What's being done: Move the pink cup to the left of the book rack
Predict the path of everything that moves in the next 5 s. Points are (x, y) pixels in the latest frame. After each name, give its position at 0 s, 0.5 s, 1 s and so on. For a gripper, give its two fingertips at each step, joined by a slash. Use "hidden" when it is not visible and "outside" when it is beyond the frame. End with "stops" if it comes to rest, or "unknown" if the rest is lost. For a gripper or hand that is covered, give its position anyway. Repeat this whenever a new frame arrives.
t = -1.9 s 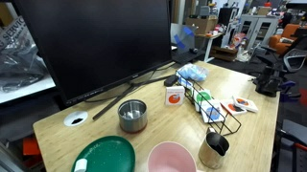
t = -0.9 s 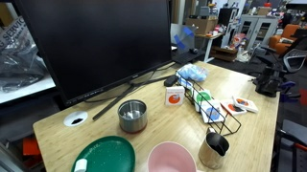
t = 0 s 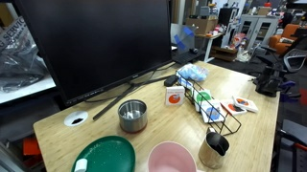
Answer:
gripper: outside (288, 99)/outside (249, 122)/(271, 159) (245, 129)/(267, 167) (242, 132)/(263, 170) (220, 146)/outside (209, 153)/outside (205, 159)/outside (200, 161)/outside (200, 169)/outside outside

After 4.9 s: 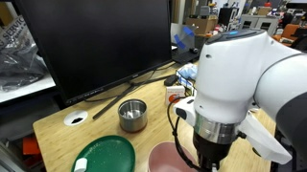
pink cup with handle: (173, 164) (174, 140) (175, 115) (178, 98) (181, 94) (179, 91) (179, 94) (179, 98) (179, 100) (179, 102) (180, 104)
gripper: outside (197, 160)/(198, 165) (196, 127)/(196, 132) (202, 109)/(201, 111) (200, 107)/(197, 109) (196, 106)/(194, 108) (197, 107)/(194, 108) (194, 111)/(191, 112) (190, 115)/(187, 116) (189, 116)/(185, 117) (194, 116)/(181, 118)

